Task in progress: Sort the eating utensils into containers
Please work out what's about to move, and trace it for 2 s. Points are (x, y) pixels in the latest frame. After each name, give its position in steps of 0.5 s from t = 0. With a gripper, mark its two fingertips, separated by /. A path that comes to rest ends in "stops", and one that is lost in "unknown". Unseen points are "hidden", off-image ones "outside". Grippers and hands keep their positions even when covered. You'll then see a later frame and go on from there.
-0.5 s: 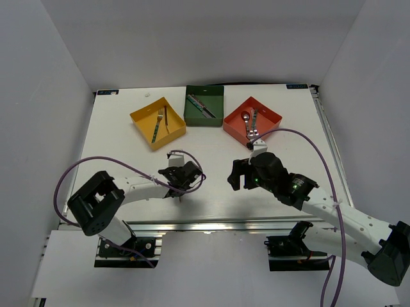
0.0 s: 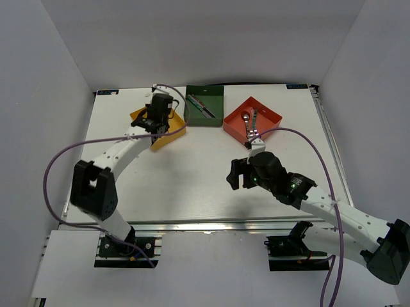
robot's left gripper: (157, 120)/(157, 120) (156, 122)/(157, 122) (140, 109)/(160, 110) (92, 142)/(115, 130) (79, 176)/(101, 160)
robot's right gripper: (227, 178)/(245, 173) (226, 179)/(242, 173) (226, 178)/(243, 172) (265, 152)/(289, 150) (292, 161)/(317, 159)

